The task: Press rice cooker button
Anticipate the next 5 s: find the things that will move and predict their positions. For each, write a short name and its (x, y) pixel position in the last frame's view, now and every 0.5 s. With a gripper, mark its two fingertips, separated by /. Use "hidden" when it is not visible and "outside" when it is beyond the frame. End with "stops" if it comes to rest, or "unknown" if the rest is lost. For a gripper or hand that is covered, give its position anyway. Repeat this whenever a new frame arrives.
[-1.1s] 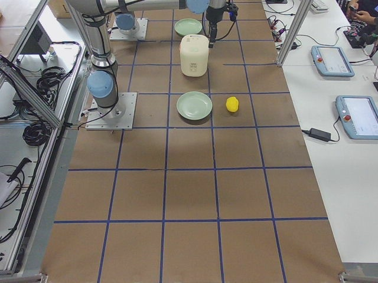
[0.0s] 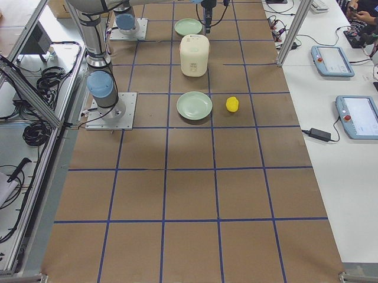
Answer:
cream rice cooker: (194, 55) (194, 55) (194, 55) (194, 55) (194, 55) (194, 55) (194, 55) (194, 55) (194, 53) (195, 46) (195, 44)
black robot gripper: (207, 33)/(209, 33) (205, 36)/(206, 36) (203, 39)/(204, 39) (201, 42)/(202, 42) (199, 45)/(200, 45) (197, 48)/(198, 48) (196, 50)/(197, 50) (196, 50)/(197, 50) (199, 47)/(200, 47) (210, 40)/(211, 40) (215, 38)/(216, 38)

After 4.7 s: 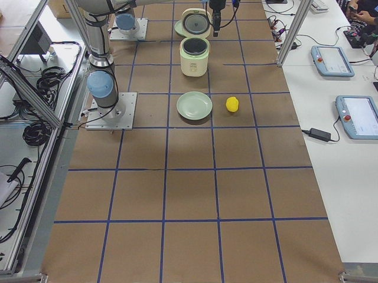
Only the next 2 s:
black robot gripper: (215, 37)/(216, 37) (215, 40)/(216, 40) (216, 42)/(217, 42) (214, 47)/(215, 47) (212, 51)/(213, 51)

